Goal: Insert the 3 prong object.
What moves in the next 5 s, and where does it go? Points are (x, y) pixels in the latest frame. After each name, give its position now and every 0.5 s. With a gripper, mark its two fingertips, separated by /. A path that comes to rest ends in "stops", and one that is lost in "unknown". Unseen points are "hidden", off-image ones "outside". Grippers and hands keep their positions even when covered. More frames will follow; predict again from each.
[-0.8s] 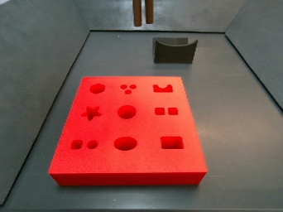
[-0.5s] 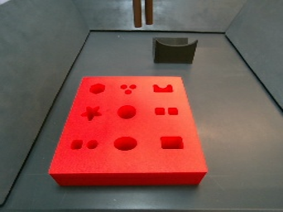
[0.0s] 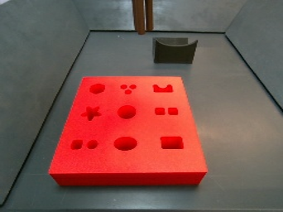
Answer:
brown three-prong peg: (142, 15) (141, 18) (139, 21) (142, 32) (146, 44) (138, 42) (136, 46) (131, 49) (130, 54) (131, 60) (131, 66)
gripper: outside outside outside/(125, 2) (151, 19)/(129, 22) (157, 37)/(136, 38) (147, 33)/(127, 36) (145, 37)/(128, 43) (138, 40)/(121, 46) (139, 44)/(121, 49) (143, 56)/(126, 61) (139, 54)/(121, 59)

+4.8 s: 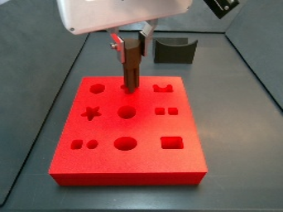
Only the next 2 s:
brown three-prong peg: (132, 63) (129, 69) (128, 77) (132, 88) (135, 88)
red board with shaped holes: (129, 131) (128, 131) (128, 132) (129, 136) (131, 137)
gripper: (140, 55)/(122, 59) (137, 58)/(119, 62) (135, 69)/(118, 74) (142, 82)/(125, 87) (144, 82)/(128, 86)

